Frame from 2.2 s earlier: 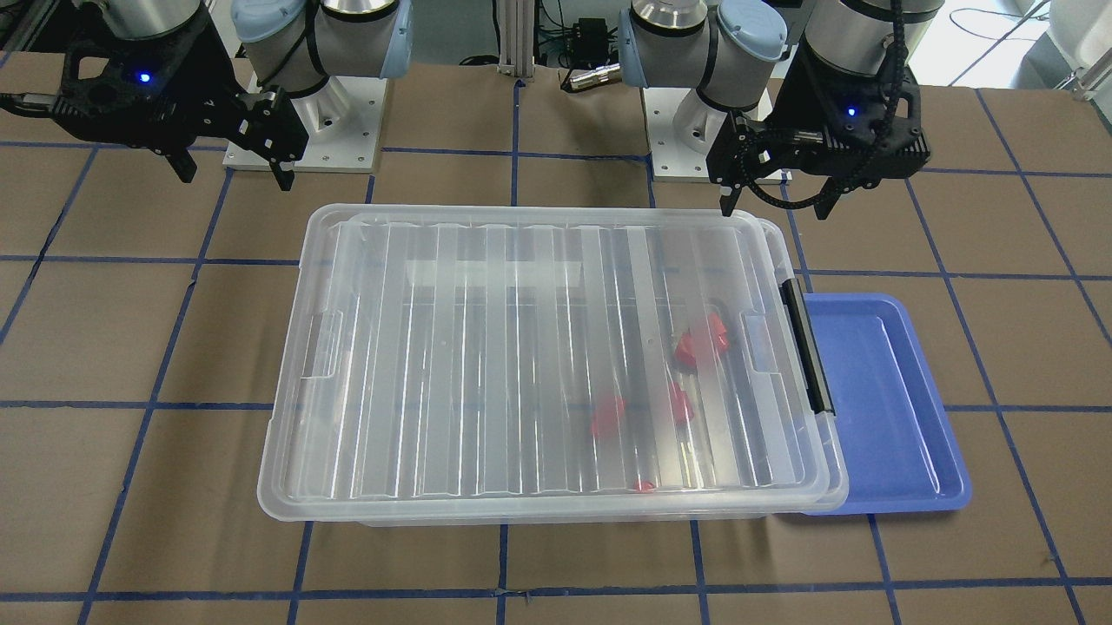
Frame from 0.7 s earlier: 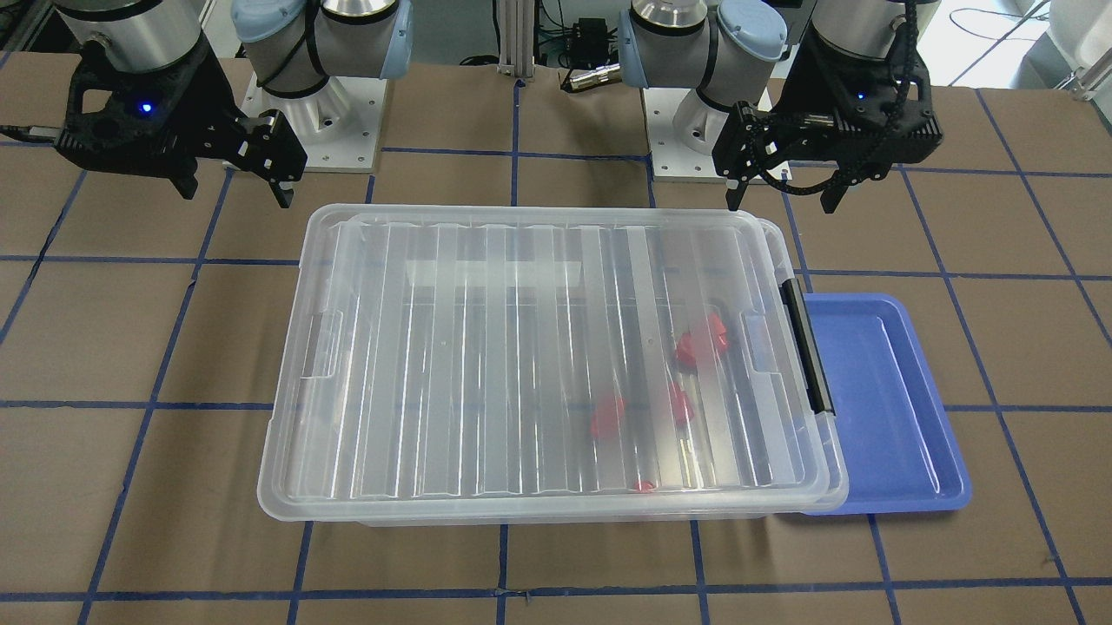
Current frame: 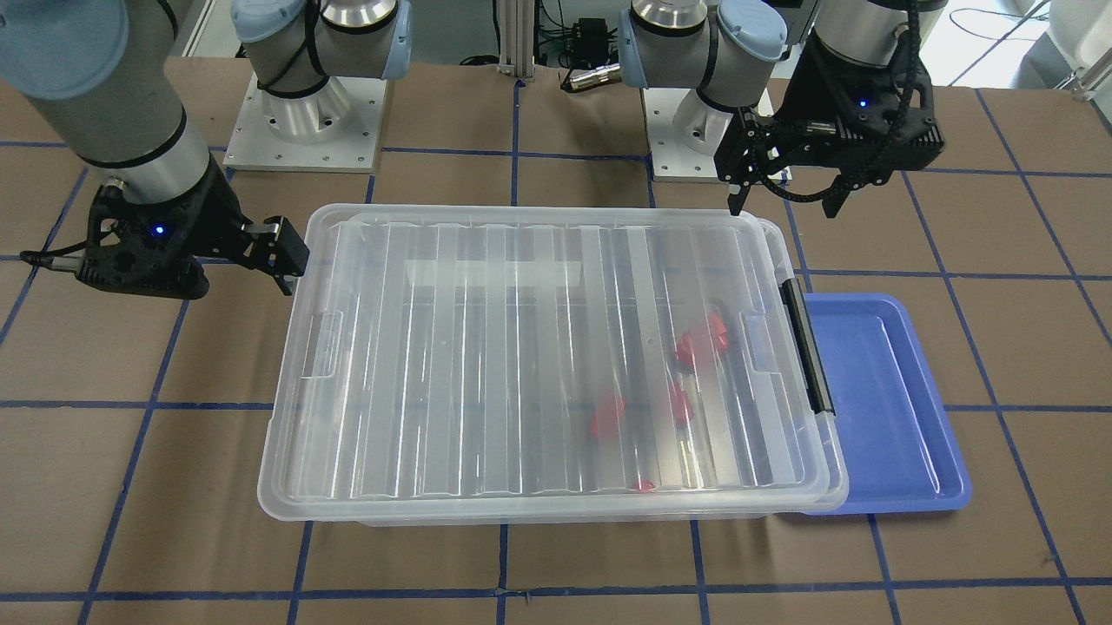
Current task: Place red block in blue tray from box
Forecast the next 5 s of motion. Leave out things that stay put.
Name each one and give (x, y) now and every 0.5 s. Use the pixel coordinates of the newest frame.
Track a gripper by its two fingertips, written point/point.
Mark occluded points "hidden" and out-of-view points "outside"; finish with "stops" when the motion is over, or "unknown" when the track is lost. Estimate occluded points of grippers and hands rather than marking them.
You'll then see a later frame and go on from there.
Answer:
clear plastic box lid: (544, 354) (544, 354) (544, 354) (533, 354) (510, 354) (470, 354) (430, 354) (402, 353) (374, 351) (357, 351) (353, 350)
robot's left gripper: (822, 212)/(736, 210) (827, 208)/(741, 207) (819, 219)/(734, 218) (816, 220)/(732, 219) (816, 218)/(731, 216) (815, 215)/(731, 213) (827, 216)/(740, 215) (819, 231)/(735, 231) (774, 288)/(696, 287) (750, 315)/(677, 316) (743, 343)/(673, 345)
robot's right gripper: (287, 283)/(202, 276) (294, 340)/(212, 333) (305, 357)/(227, 350) (304, 362)/(227, 355) (271, 368)/(194, 358) (228, 372)/(149, 363) (179, 371)/(99, 365) (136, 365)/(53, 364) (109, 362)/(24, 364) (98, 363)/(10, 366) (93, 361)/(4, 364)

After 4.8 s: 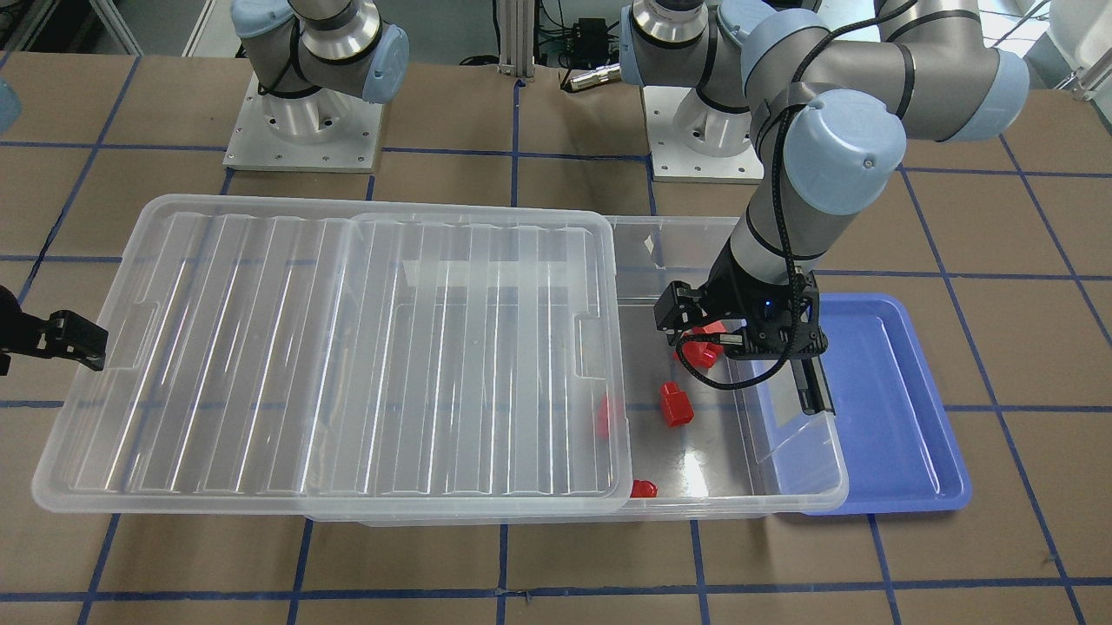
red block: (676, 404) (676, 404) (676, 404) (676, 404) (676, 404) (684, 401) (694, 397) (704, 387) (790, 366) (891, 346) (892, 355)
robot's left gripper: (744, 335)/(673, 336) (735, 356)/(668, 361) (717, 376)/(654, 381) (709, 389)/(649, 394) (707, 407)/(650, 413) (692, 414)/(661, 417) (696, 411)/(672, 414) (711, 395)/(685, 397) (779, 350)/(751, 351) (895, 347)/(868, 347) (913, 366)/(888, 364)
robot's right gripper: (96, 362)/(8, 365) (88, 360)/outside (82, 349)/outside (67, 293)/outside (68, 268)/outside (77, 264)/outside (79, 263)/outside (81, 264)/outside (81, 263)/outside (74, 273)/outside (61, 317)/outside

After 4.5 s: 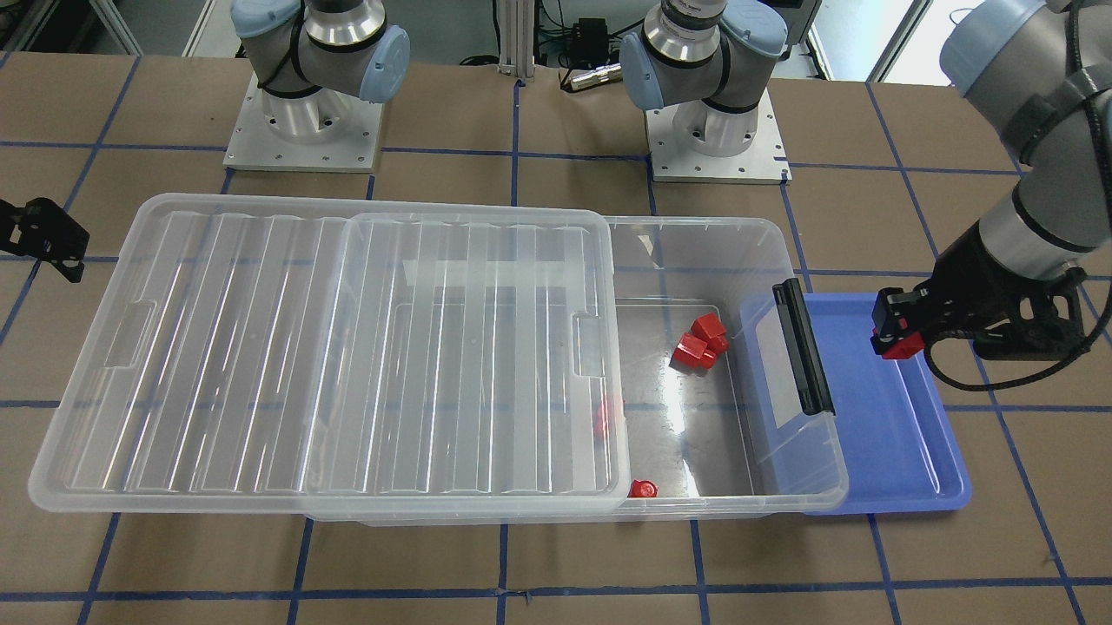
clear plastic box lid: (351, 349) (351, 349) (351, 349) (351, 349) (351, 349) (378, 351) (409, 353) (449, 354) (503, 354) (534, 354) (546, 354)
red block: (900, 344) (891, 356) (882, 369) (871, 381) (854, 391) stops
robot's left gripper: (900, 348)/(874, 348) (913, 370)/(888, 367) (897, 384)/(875, 382) (877, 386)/(856, 384) (918, 370)/(855, 367) (906, 301)/(827, 299) (821, 250)/(736, 247) (804, 246)/(719, 242) (804, 254)/(719, 250) stops
robot's right gripper: (74, 276)/outside (60, 319)/outside (51, 328)/outside (68, 334)/outside (86, 332)/(3, 330) (96, 332)/(14, 329) (129, 338)/(50, 334) (181, 346)/(104, 338) (237, 350)/(161, 338) (277, 350)/(202, 336) (283, 350)/(207, 335)

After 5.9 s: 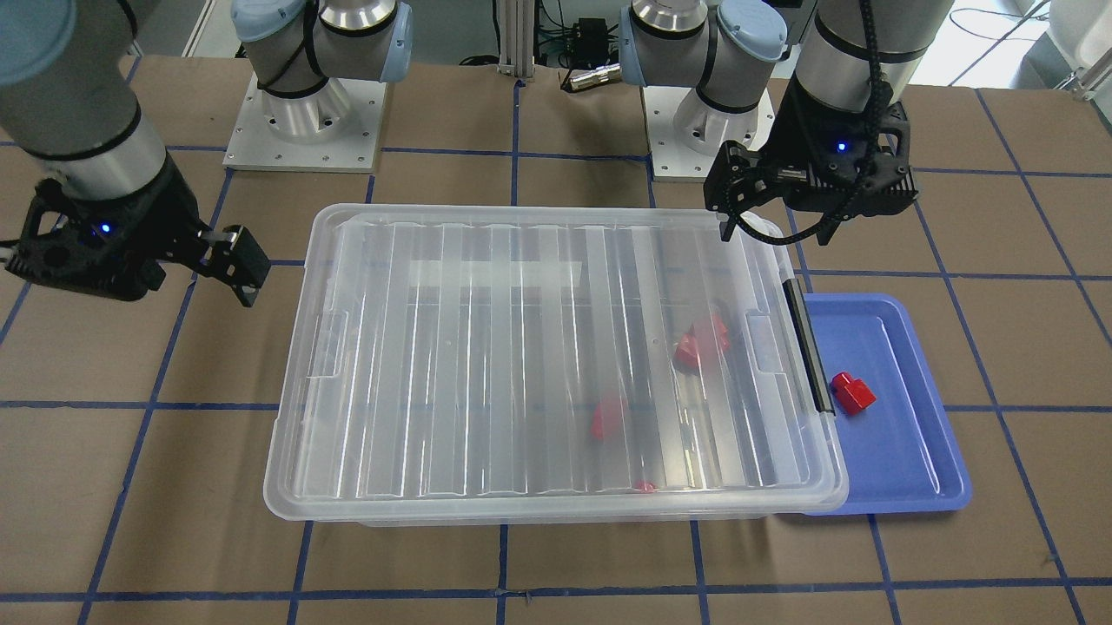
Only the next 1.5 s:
robot's right gripper: (250, 298)/(164, 282) (265, 198)/(177, 184) (288, 192)/(202, 181) (287, 194)/(202, 183)

